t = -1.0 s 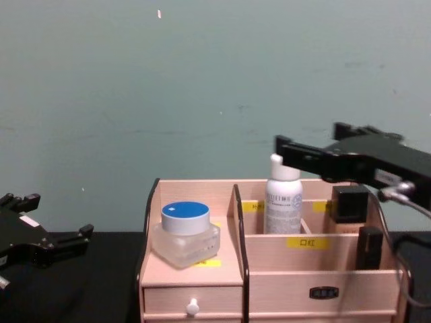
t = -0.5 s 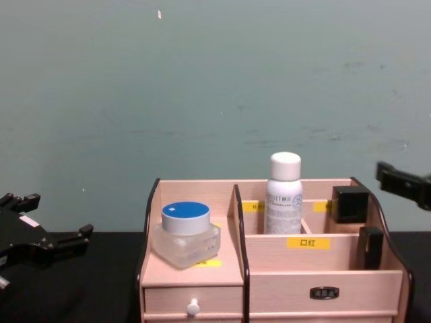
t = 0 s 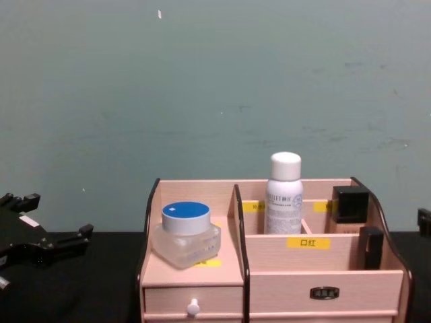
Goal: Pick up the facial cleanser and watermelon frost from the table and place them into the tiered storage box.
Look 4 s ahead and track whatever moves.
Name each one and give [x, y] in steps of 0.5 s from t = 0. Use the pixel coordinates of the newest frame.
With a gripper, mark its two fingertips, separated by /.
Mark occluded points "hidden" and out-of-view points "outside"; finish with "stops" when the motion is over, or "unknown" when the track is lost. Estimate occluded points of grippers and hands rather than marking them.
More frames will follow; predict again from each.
right gripper: [420, 218]/[430, 203] [422, 222]/[430, 207] [423, 226]/[430, 211] [424, 230]/[430, 215] stops

